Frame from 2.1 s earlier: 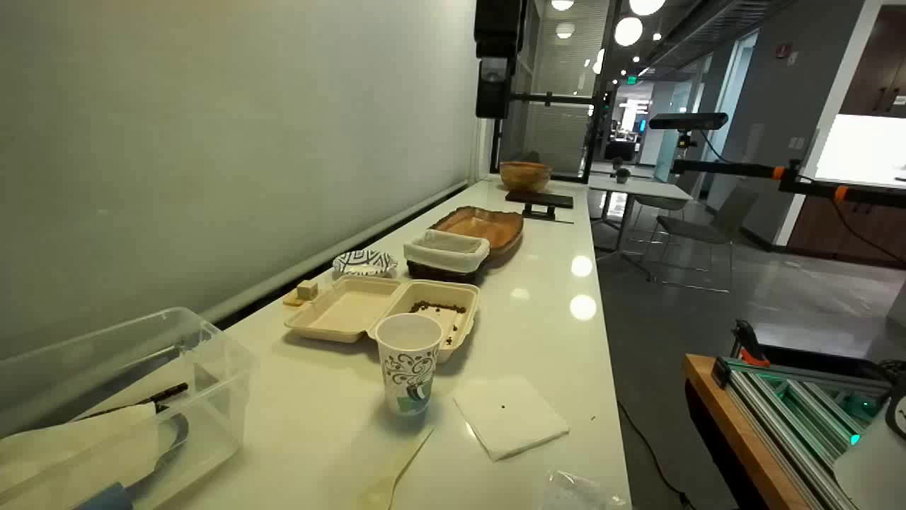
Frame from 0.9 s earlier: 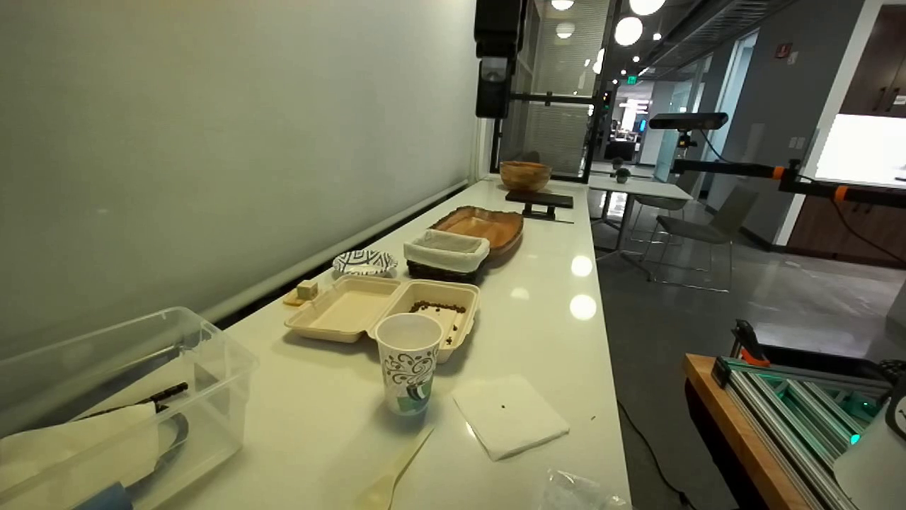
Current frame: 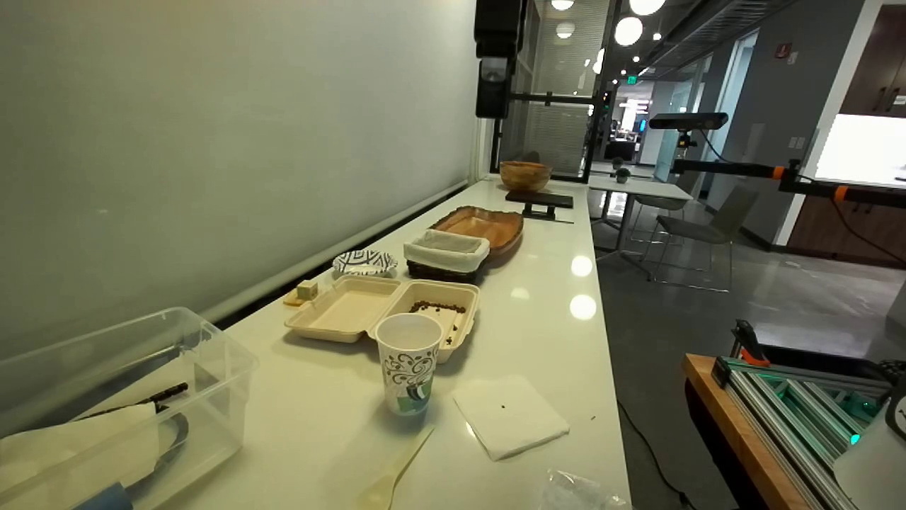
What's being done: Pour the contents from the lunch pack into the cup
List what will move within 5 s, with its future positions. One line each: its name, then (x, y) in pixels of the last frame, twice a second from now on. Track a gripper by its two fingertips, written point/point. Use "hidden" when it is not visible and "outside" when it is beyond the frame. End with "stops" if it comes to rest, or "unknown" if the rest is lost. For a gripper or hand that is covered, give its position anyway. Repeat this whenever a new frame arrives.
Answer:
gripper: (495, 118)/(490, 120) (494, 119)/(491, 120) (479, 152)/(480, 154) (480, 194)/(485, 199) (478, 190)/(483, 194) (486, 197)/(491, 203) (487, 214)/(489, 223) (484, 215)/(486, 225) (470, 237)/(466, 248) (454, 257)/(447, 268) (444, 272)/(436, 282)

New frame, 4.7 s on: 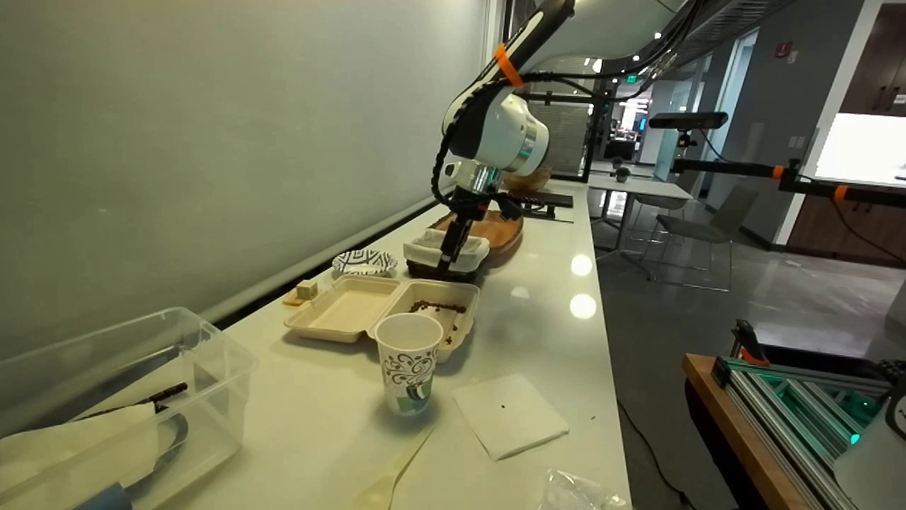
beige clamshell lunch box: (386, 313) (386, 313) (385, 314) (385, 315) (382, 310) (380, 297) (379, 280) (378, 263) (377, 253) (377, 243) (381, 236)
dark coffee beans: (440, 312) (440, 312) (439, 313) (439, 313) (435, 308) (427, 292) (419, 272) (411, 252) (408, 242) (405, 232) (405, 242)
gripper: (451, 262)/(443, 272) (440, 274)/(432, 285) (432, 288)/(427, 295) (435, 294)/(431, 299) (433, 292)/(432, 292) (422, 274)/(422, 275) (408, 265)/(408, 265) (412, 235)/(412, 235) (409, 208)/(409, 208) (408, 198)/(407, 198) (414, 193)/(414, 194)

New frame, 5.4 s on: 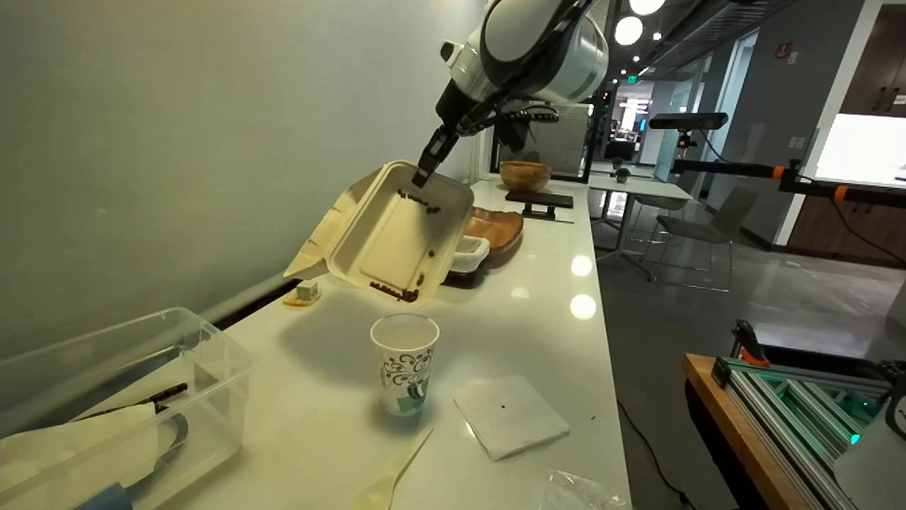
beige clamshell lunch box: (386, 234) (385, 219) (380, 211) (373, 205) (365, 197) (365, 200) (365, 205) (360, 209) (355, 212) (362, 206) (366, 202)
dark coffee beans: (408, 264) (397, 275) (395, 276) (388, 274) (382, 271) (381, 278) (381, 286) (380, 291) (380, 297) (391, 290) (398, 284)
gripper: (417, 184)/(417, 184) (415, 167)/(415, 167) (412, 155)/(411, 156) (406, 147)/(406, 148) (402, 138)/(401, 138) (403, 135)/(402, 136) (403, 137)/(402, 138) (394, 145)/(394, 146) (393, 144)/(392, 146) (398, 137)/(397, 139) (400, 132)/(399, 133)

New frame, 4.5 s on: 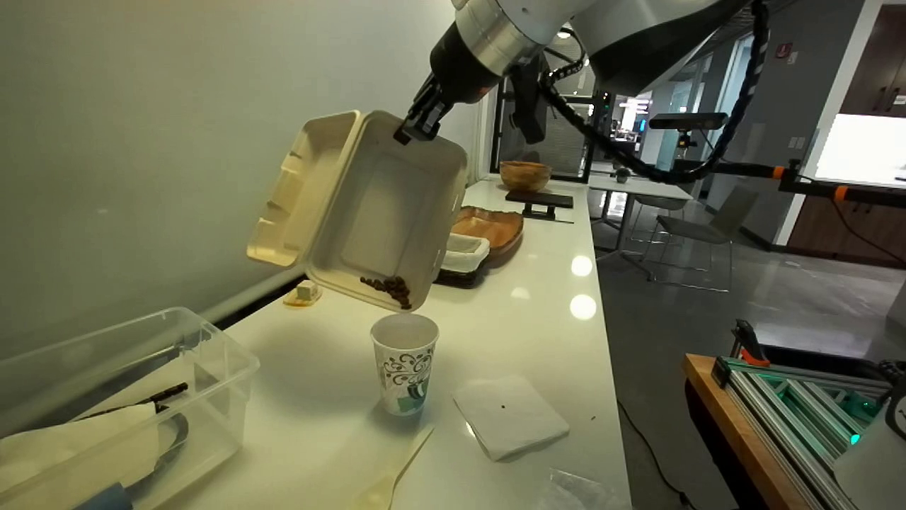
beige clamshell lunch box: (362, 205) (366, 201) (364, 204) (365, 206) (358, 202) (357, 192) (359, 185) (359, 180) (362, 173) (363, 168) (360, 163)
dark coffee beans: (392, 289) (399, 284) (395, 287) (395, 291) (392, 291) (392, 285) (393, 281) (393, 278) (401, 287) (404, 359) (405, 393)
gripper: (398, 137)/(398, 138) (400, 131)/(399, 133) (398, 133)/(398, 135) (398, 133)/(397, 135) (394, 127)/(393, 129) (400, 117)/(399, 119) (406, 112)/(406, 114) (408, 109)/(407, 110) (412, 105)/(411, 107) (415, 99)/(414, 101) (412, 95)/(412, 97)

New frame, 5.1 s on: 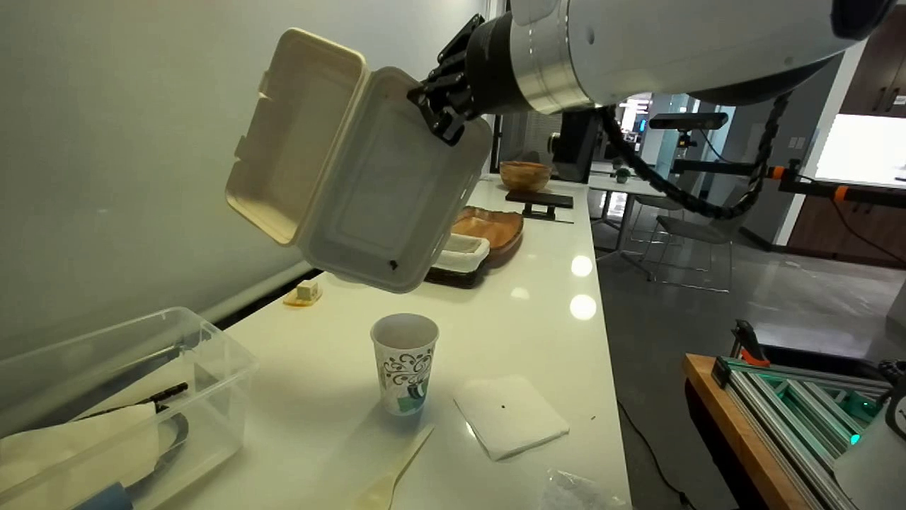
beige clamshell lunch box: (358, 162) (351, 157) (350, 151) (343, 151) (342, 153) (359, 139) (414, 131) (458, 148) (484, 176) (475, 187) (462, 210)
gripper: (411, 93)/(410, 95) (407, 89)/(407, 92) (408, 85)/(407, 87) (408, 89)/(407, 91) (409, 88)/(408, 91) (419, 76)/(418, 78) (467, 62)/(466, 63) (516, 113)/(516, 114) (525, 142)/(524, 142) (518, 147)/(518, 147) (495, 172)/(495, 172)

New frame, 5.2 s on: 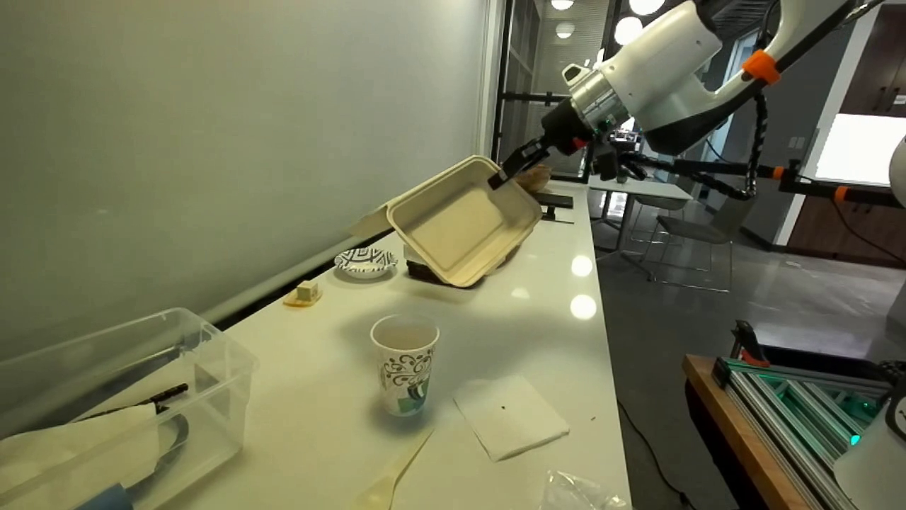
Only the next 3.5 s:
beige clamshell lunch box: (456, 220) (448, 252) (440, 284) (432, 312) (429, 318) stops
gripper: (491, 186)/(490, 187) (483, 232)/(483, 232) (478, 266)/(477, 266) (477, 290)/(477, 290) (497, 281)/(487, 290) (511, 236)/(492, 254) (494, 247)/(478, 267) (495, 234)/(480, 251)

